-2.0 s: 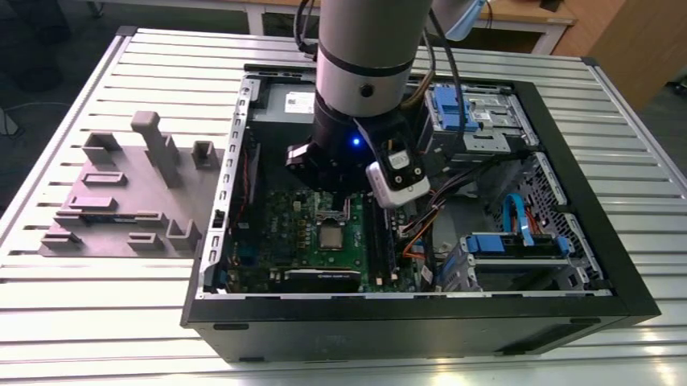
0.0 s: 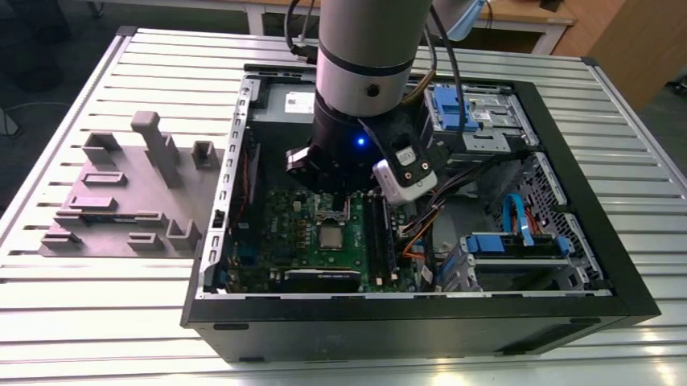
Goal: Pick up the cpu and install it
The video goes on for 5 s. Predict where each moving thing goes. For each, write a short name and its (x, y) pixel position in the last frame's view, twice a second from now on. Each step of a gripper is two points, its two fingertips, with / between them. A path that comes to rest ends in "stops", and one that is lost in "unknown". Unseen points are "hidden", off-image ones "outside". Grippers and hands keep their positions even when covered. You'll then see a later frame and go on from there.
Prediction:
gripper: (339, 206)/(339, 206) (340, 206)/(339, 206) (341, 206)/(341, 206) (341, 207)/(341, 207) (346, 207)/(345, 207) (351, 206)/(351, 206) stops

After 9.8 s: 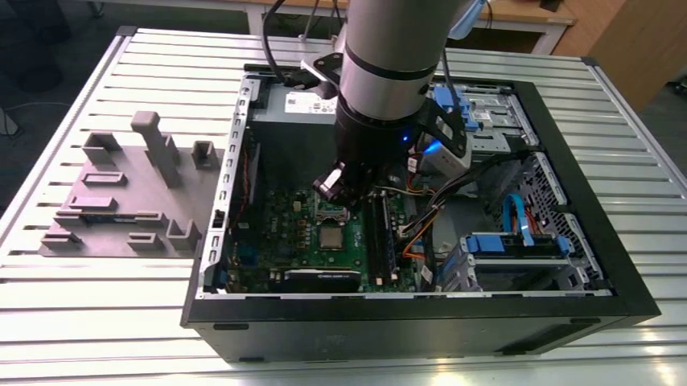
gripper: (355, 209)/(354, 209) (357, 199)/(357, 199) (358, 197)/(358, 197) (357, 199)/(356, 199) (356, 200)/(356, 200) (356, 200)/(356, 200) (356, 200)/(356, 200) (356, 197)/(356, 197) (359, 195)/(359, 195) (367, 198)/(366, 198) (373, 200)/(372, 200)

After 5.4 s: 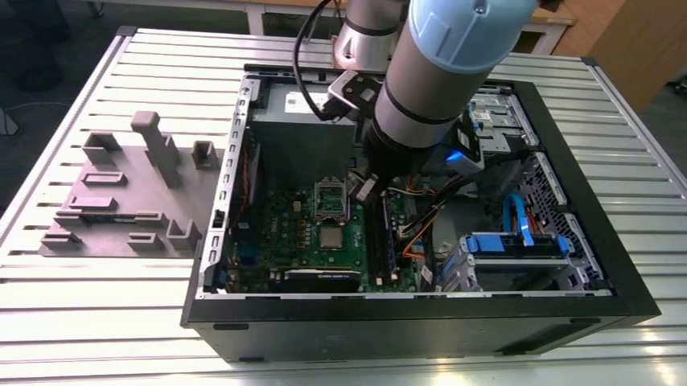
gripper: (372, 195)/(372, 196) (371, 190)/(371, 191) (370, 191)/(369, 191) (369, 189)/(368, 189) (367, 187)/(367, 187) (365, 186)/(365, 187) (364, 186)/(364, 186) stops

